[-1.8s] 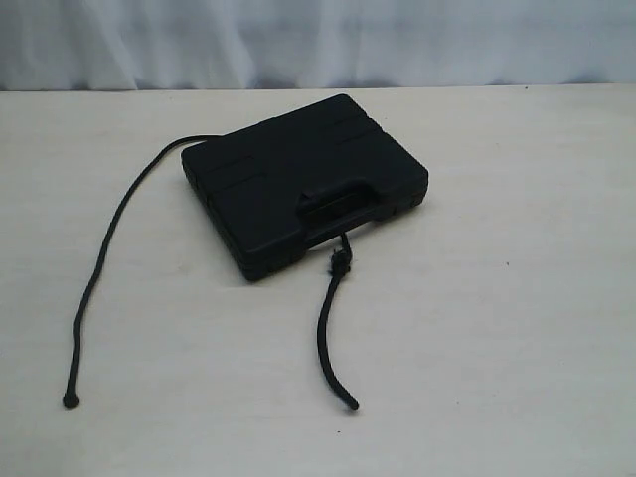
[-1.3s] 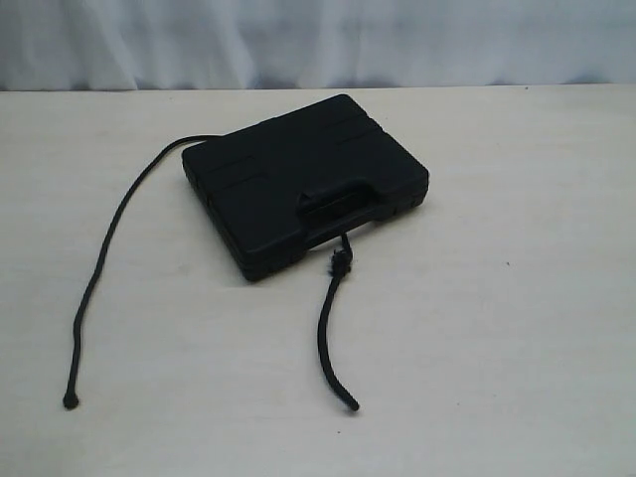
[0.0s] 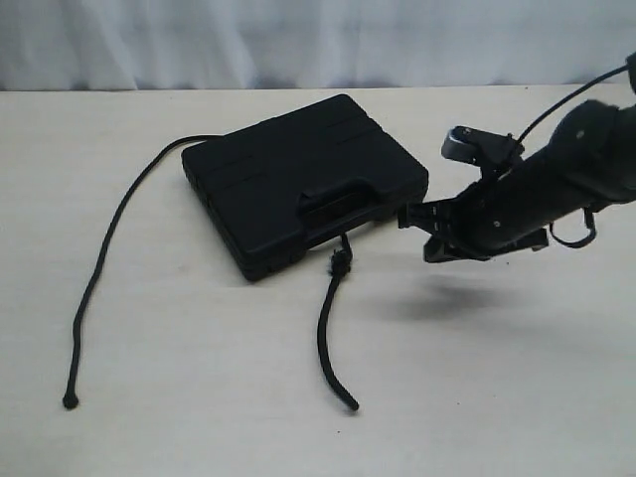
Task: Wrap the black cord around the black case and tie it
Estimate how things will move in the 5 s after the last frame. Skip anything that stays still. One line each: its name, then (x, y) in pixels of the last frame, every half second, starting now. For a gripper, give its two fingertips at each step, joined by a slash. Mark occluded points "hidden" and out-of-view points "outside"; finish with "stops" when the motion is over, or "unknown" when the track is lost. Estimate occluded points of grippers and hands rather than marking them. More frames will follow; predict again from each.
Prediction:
black plastic case: (304, 185) (304, 185) (304, 185) (303, 184) (302, 182) (300, 180) (295, 173) (292, 163) (293, 154) (292, 149) (292, 149)
robot's right gripper: (429, 256)/(432, 256) (383, 237)/(385, 239) (354, 214)/(389, 239) (334, 208)/(366, 235) (320, 209)/(349, 235) (324, 205)/(350, 225) (320, 187)/(349, 208) (332, 177)/(349, 193) (346, 128)/(359, 145) (347, 106)/(361, 123) (348, 107)/(361, 124)

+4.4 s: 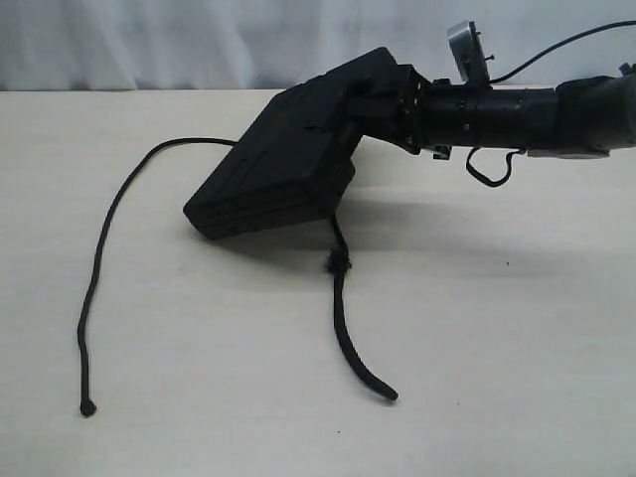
robot's left gripper: outside outside outside outside (118, 143)/(118, 143) (234, 220)/(234, 220) (255, 172)/(302, 264) (287, 151)/(332, 233) (293, 152)/(326, 202) (297, 147)/(332, 197) (293, 144)/(332, 190)
robot's right gripper: (346, 107)/(360, 124) (348, 107)/(361, 124) (348, 106)/(361, 123) (348, 106)/(361, 123) (348, 106)/(361, 124) (348, 106)/(361, 124) (346, 105)/(359, 123) (343, 104)/(355, 122) (342, 100)/(353, 118) (347, 93)/(359, 114) (381, 43)/(406, 88)

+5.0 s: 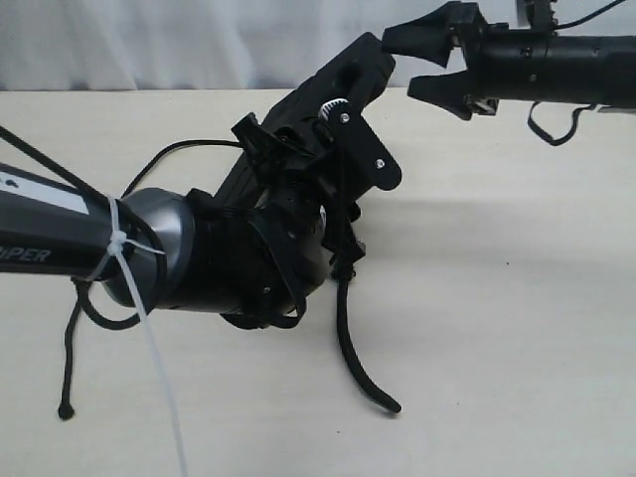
black plastic case: (296, 146) (296, 136) (304, 134) (313, 131) stops
black cord with knotted loop: (221, 267) (223, 268) (231, 269) (240, 270) (243, 272) (243, 272) (243, 272) (238, 244) (234, 216) (250, 194) (266, 172)
robot's left gripper: (293, 144)/(332, 190) (279, 119)/(331, 154) (291, 117)/(342, 149) (271, 115)/(316, 144) (268, 115)/(311, 144) (269, 116)/(312, 144) (270, 116)/(312, 144) (267, 114)/(310, 143) (264, 112)/(306, 139) stops
robot's right gripper: (381, 43)/(406, 88) (437, 128)/(487, 140) (435, 220)/(458, 187) (429, 256)/(411, 211) (401, 305)/(371, 268) (387, 305)/(359, 268) (374, 297)/(371, 293) (383, 263)/(382, 259) (402, 209)/(404, 206) (457, 142)/(459, 140) (468, 105)/(471, 103)

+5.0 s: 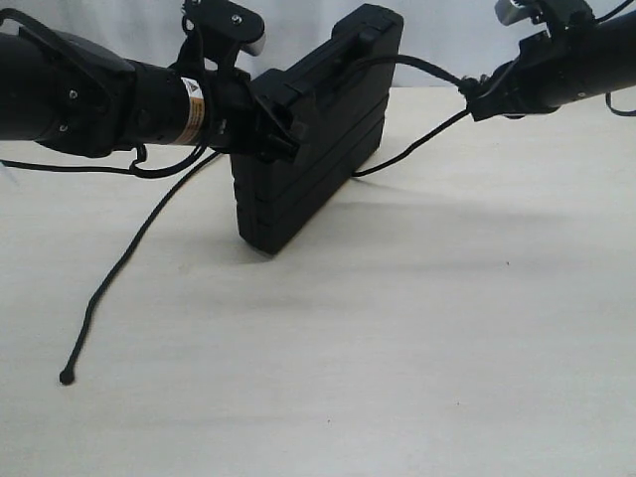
black cord with knotted loop: (266, 172) (299, 218) (326, 254) (329, 256) (330, 257) (330, 257) (299, 260) (265, 247) (241, 220) (240, 210) (273, 228)
robot's right gripper: (468, 105)/(471, 103) (479, 86)/(483, 85) (482, 137)/(484, 134) (539, 230)/(523, 204) (520, 269)/(465, 237) (505, 288)/(450, 266) (482, 274)/(465, 266) (398, 269)/(399, 265) (402, 225)/(405, 223) (400, 188)/(404, 187) (455, 146)/(458, 146)

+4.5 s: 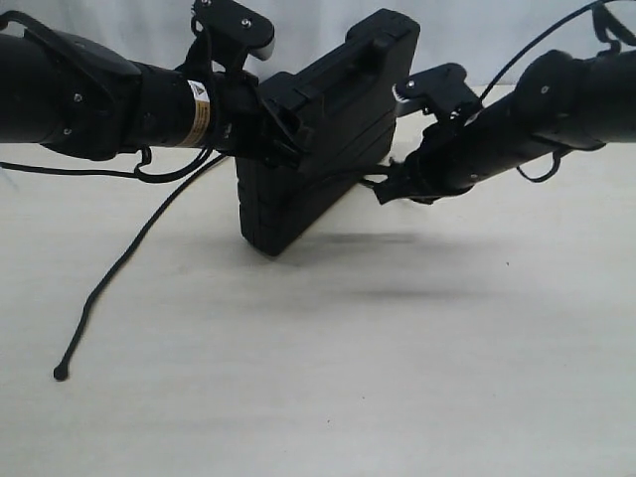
black plastic case: (324, 133) (322, 133) (321, 132) (321, 132) (323, 132) (324, 133) (323, 132) (320, 130) (311, 127) (299, 124) (286, 120)
black cord with knotted loop: (240, 210) (273, 228) (305, 247) (325, 258) (325, 258) (325, 258) (324, 258) (295, 258) (268, 245) (255, 222) (243, 198)
robot's left gripper: (263, 112)/(306, 137) (263, 112)/(306, 136) (261, 112)/(306, 133) (262, 111)/(305, 134) (263, 112)/(306, 137) (264, 112)/(306, 138) (263, 110)/(304, 137) (258, 107)/(300, 135) (257, 107)/(299, 134) (239, 96)/(283, 123) (229, 93)/(274, 118)
robot's right gripper: (400, 188)/(404, 187) (455, 146)/(458, 146) (486, 97)/(489, 97) (474, 161)/(480, 155) (472, 297)/(499, 258) (502, 295)/(476, 258) (503, 288)/(448, 263) (460, 295)/(444, 286) (371, 250)/(374, 242) (368, 231)/(375, 225) (391, 183)/(399, 181)

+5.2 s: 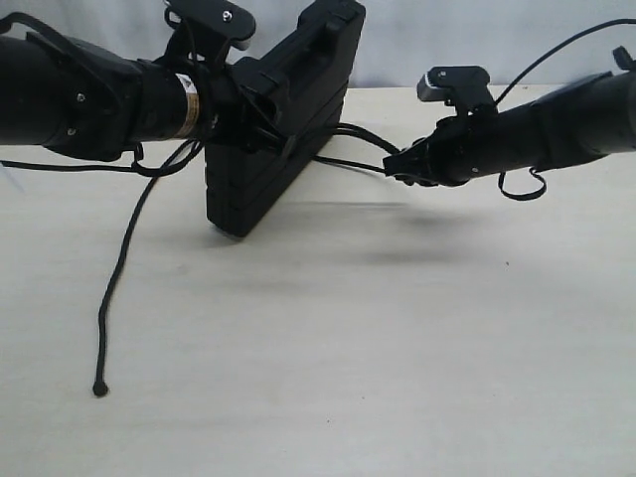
black plastic case: (282, 119) (287, 121) (292, 123) (300, 126) (320, 134) (323, 135) (326, 137) stops
black cord with knotted loop: (238, 190) (240, 183) (241, 177) (244, 173) (251, 181) (253, 183) (255, 186) (256, 188) (257, 189) (259, 185) (261, 179)
robot's left gripper: (227, 93)/(273, 117) (226, 94)/(272, 117) (231, 99)/(278, 119) (254, 111)/(300, 125) (269, 116)/(314, 129) (272, 117)/(318, 130) stops
robot's right gripper: (394, 173)/(402, 172) (397, 139)/(404, 140) (398, 109)/(405, 110) (397, 98)/(406, 97) (403, 99)/(411, 98) (403, 122)/(412, 119) (425, 119)/(434, 118) (388, 129)/(397, 126) (404, 135)/(413, 131) (436, 117)/(446, 112) (452, 83)/(463, 79)

